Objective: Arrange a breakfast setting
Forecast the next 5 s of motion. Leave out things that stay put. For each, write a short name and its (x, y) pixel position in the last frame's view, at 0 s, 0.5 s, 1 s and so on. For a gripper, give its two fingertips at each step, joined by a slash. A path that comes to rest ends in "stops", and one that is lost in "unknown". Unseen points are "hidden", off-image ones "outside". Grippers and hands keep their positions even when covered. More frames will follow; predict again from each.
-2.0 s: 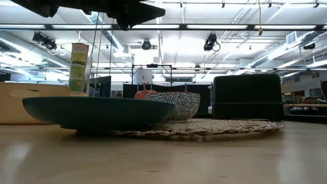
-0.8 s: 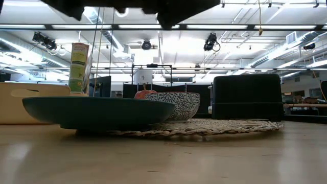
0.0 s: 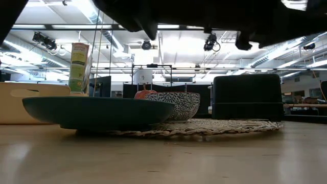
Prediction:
robot's left gripper: outside outside outside outside outside outside outside outside outside (244, 56)/(265, 55) (184, 4)/(194, 16)

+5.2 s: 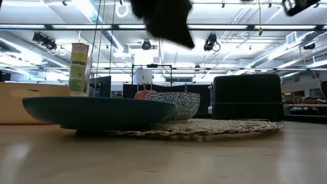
iridescent metal spoon: hidden hidden (238, 79) (267, 74) (283, 86) (272, 102) (255, 119) (247, 119) (240, 119) (232, 119) (231, 116)
robot's left gripper: (182, 29)/(194, 43) (173, 29)/(183, 47) (169, 37)/(182, 52) (184, 33)/(201, 46) (161, 33)/(172, 52) (155, 32)/(165, 51) (155, 33)/(166, 51) (148, 31)/(159, 48) (133, 29)/(138, 42) (135, 14)/(135, 16) outside
robot's right gripper: outside (232, 36)/(233, 37) (234, 49)/(234, 50) (256, 41)/(257, 42) (250, 60)/(251, 60) (232, 90)/(233, 90) (217, 108)/(221, 109) (223, 93)/(228, 95) (237, 121)/(240, 121) (237, 120)/(237, 120) (217, 113)/(219, 113)

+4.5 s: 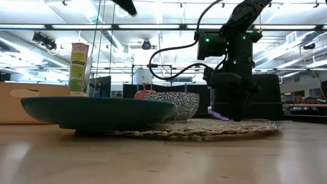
robot's left gripper: (135, 14)/(135, 16) outside outside outside outside stops
robot's right gripper: (237, 120)/(237, 120) (217, 113)/(219, 113) (227, 115)/(229, 116) (221, 111)/(229, 112) (195, 79)/(202, 81) (194, 53)/(199, 55) (197, 38)/(202, 40) (197, 33)/(202, 36) (198, 31)/(203, 34) (198, 30)/(203, 33) (200, 23)/(205, 27)

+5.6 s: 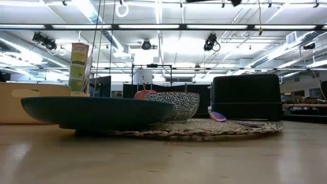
red faceted translucent cup: hidden hidden (21, 21) (100, 29) (120, 30) (140, 32) (172, 40) (189, 73) (192, 89) stops
robot's left gripper: outside outside outside outside outside outside outside outside (118, 0)/outside outside outside
robot's right gripper: outside/(189, 3) outside outside/(103, 5) (92, 21)/(109, 37) (94, 26)/(105, 38) (98, 25)/(109, 36) (157, 46)/(165, 53) (178, 80)/(186, 84) (181, 95)/(188, 99) (178, 95)/(186, 98) (187, 94)/(193, 98)

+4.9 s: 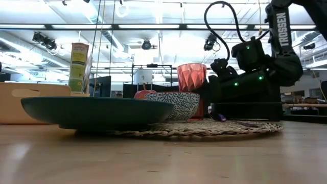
robot's left gripper: outside (108, 18)/(101, 7) (106, 29)/(101, 20) (104, 38)/(100, 31) (90, 28)/(90, 28) (85, 41)/(85, 41) (84, 43)/(83, 43) (82, 43)/(82, 43) (83, 41)/(82, 41) stops
robot's right gripper: (185, 95)/(192, 98) (195, 91)/(201, 96) (208, 88)/(211, 95) (222, 62)/(220, 68) (244, 55)/(243, 56) (251, 40)/(251, 40) (256, 40)/(256, 40) (259, 45)/(258, 46) stops

